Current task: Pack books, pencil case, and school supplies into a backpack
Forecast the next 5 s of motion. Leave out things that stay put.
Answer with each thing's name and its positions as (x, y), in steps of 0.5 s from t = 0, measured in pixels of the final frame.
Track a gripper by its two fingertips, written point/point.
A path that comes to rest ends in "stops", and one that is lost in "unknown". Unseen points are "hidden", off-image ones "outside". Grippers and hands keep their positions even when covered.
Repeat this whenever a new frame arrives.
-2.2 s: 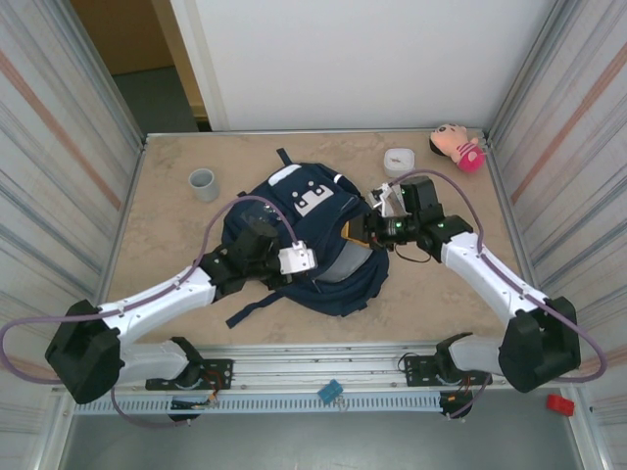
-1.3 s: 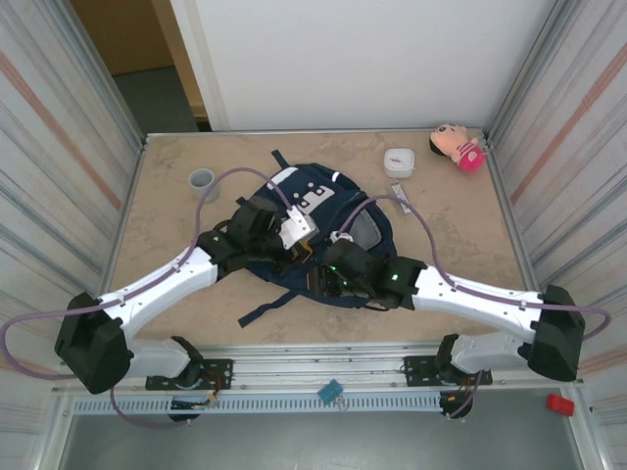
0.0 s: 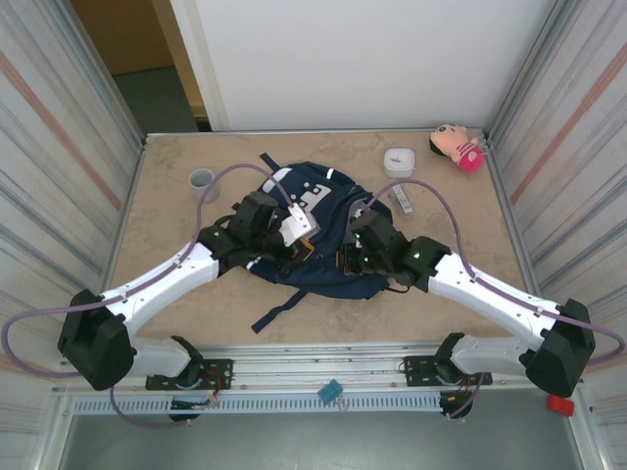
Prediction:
navy blue backpack: (313, 231) (308, 233) (308, 233) (308, 234) (308, 233) (308, 232) (312, 235) (311, 236) (307, 239) (302, 242) (299, 244)
robot's left gripper: (309, 244)/(310, 245) (311, 257)/(316, 282) (318, 265)/(318, 265) (321, 268)/(321, 268) (318, 255)/(323, 285) (321, 262)/(322, 266) (323, 266)/(324, 269) (322, 263)/(323, 267) (311, 263)/(312, 267) (295, 254)/(304, 280) (325, 272)/(325, 273)
robot's right gripper: (342, 258)/(343, 258) (338, 269)/(339, 269) (345, 270)/(345, 270) (340, 271)/(349, 271) (339, 268)/(348, 267) (348, 257)/(360, 257) (338, 270)/(351, 272) (348, 268)/(350, 268) (358, 266)/(359, 267) (343, 276)/(344, 276) (342, 275)/(343, 275)

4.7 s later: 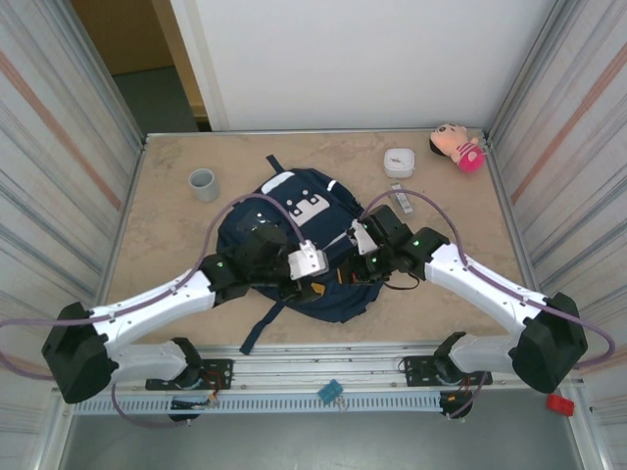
navy blue backpack: (300, 244) (298, 244) (288, 250) (285, 254) (286, 255) (279, 258) (279, 258) (279, 258) (277, 256) (282, 252) (285, 250)
robot's left gripper: (314, 259)/(321, 284) (315, 273)/(315, 275) (284, 262)/(290, 288) (312, 272)/(312, 277) (288, 268)/(292, 290) (309, 268)/(312, 279) (307, 275)/(307, 276) (307, 279)/(307, 280) (305, 275)/(305, 276) (309, 271)/(309, 272) (311, 268)/(311, 269)
robot's right gripper: (340, 278)/(341, 278) (353, 265)/(354, 265) (335, 276)/(336, 276) (326, 276)/(327, 276) (341, 260)/(342, 260) (329, 265)/(330, 265) (334, 250)/(334, 250) (335, 238)/(335, 238) (332, 233)/(333, 234) (339, 228)/(339, 228) (345, 211)/(355, 216)

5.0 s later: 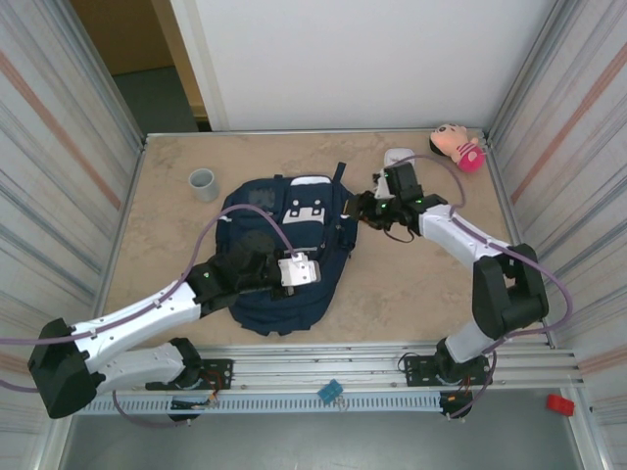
robot's left gripper: (311, 269)/(311, 270) (311, 269)/(311, 270) (311, 271)/(311, 274) (276, 251)/(283, 273) (276, 251)/(283, 275) (288, 260)/(288, 261) (284, 256)/(285, 256) (286, 258)/(287, 259) (278, 256)/(278, 256) (279, 261)/(279, 261) (279, 261)/(280, 262)
robot's right gripper: (346, 210)/(356, 215) (337, 246)/(349, 256) (327, 255)/(327, 255) (335, 248)/(336, 248) (335, 249)/(335, 249) (336, 244)/(348, 251) (321, 261)/(333, 269) (320, 274)/(321, 275) (341, 244)/(354, 243) (339, 223)/(349, 224) (327, 237)/(331, 236)

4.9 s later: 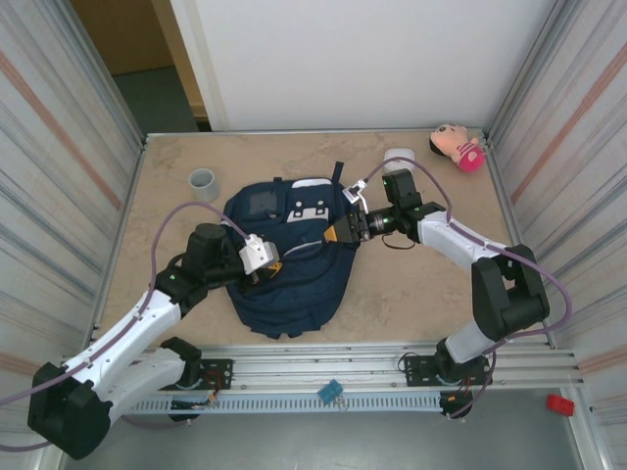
robot's right gripper: (326, 235)/(331, 234) (335, 243)/(340, 241) (323, 234)/(331, 231) (331, 251)/(335, 249) (330, 240)/(339, 234) (326, 245)/(331, 243) (326, 249)/(330, 247) (328, 249)/(330, 248) (316, 258)/(317, 258) (320, 256)/(321, 256) (312, 259)/(316, 261)

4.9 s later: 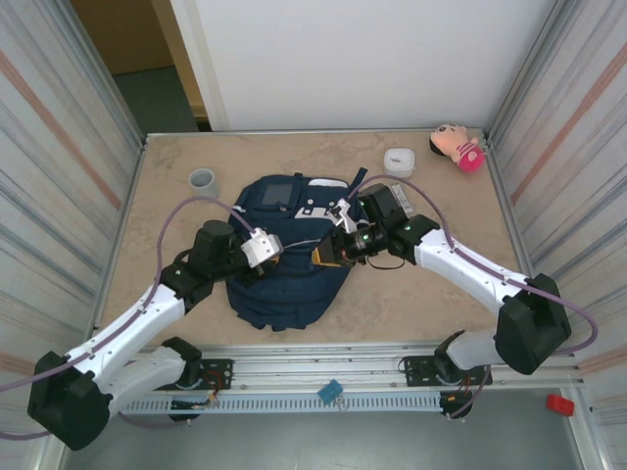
robot's left gripper: (275, 251)/(275, 251) (278, 251)/(278, 252) (278, 251)/(279, 251) (277, 250)/(279, 256) (279, 246)/(290, 255) (288, 273)/(301, 274) (290, 264)/(305, 264) (300, 264)/(300, 264) (273, 270)/(274, 270) (278, 268)/(279, 268) (283, 267)/(284, 267)
robot's right gripper: (313, 260)/(315, 261) (332, 237)/(341, 248) (318, 231)/(324, 241) (318, 234)/(318, 235) (315, 237)/(316, 237) (311, 240)/(311, 241) (306, 245)/(306, 245) (307, 243)/(307, 244) (325, 238)/(325, 238) (324, 227)/(337, 225) (296, 260)/(304, 244)

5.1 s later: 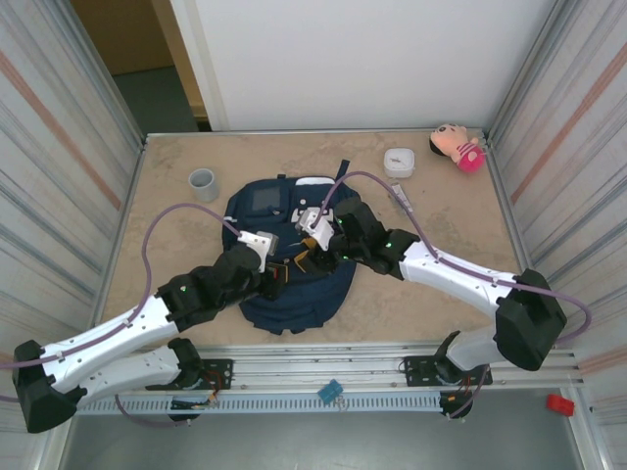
navy blue backpack: (292, 250) (312, 254) (309, 254) (309, 255) (312, 259) (318, 256) (318, 256) (306, 252) stops
robot's left gripper: (283, 267)/(284, 267) (264, 266)/(265, 266) (267, 264)/(267, 264) (264, 261)/(264, 261) (255, 246)/(255, 246) (235, 231)/(257, 228) (249, 256)/(270, 248) (240, 260)/(261, 250) (223, 242)/(252, 231) (233, 243)/(262, 233) (229, 237)/(259, 226)
robot's right gripper: (297, 258)/(303, 245) (332, 234)/(335, 228) (303, 260)/(310, 237) (295, 253)/(296, 250) (301, 251)/(301, 249) (307, 236)/(315, 217) (359, 238)/(376, 244) (335, 235)/(351, 242) (389, 198)/(410, 203) (397, 216)/(420, 216) (391, 210)/(412, 205)

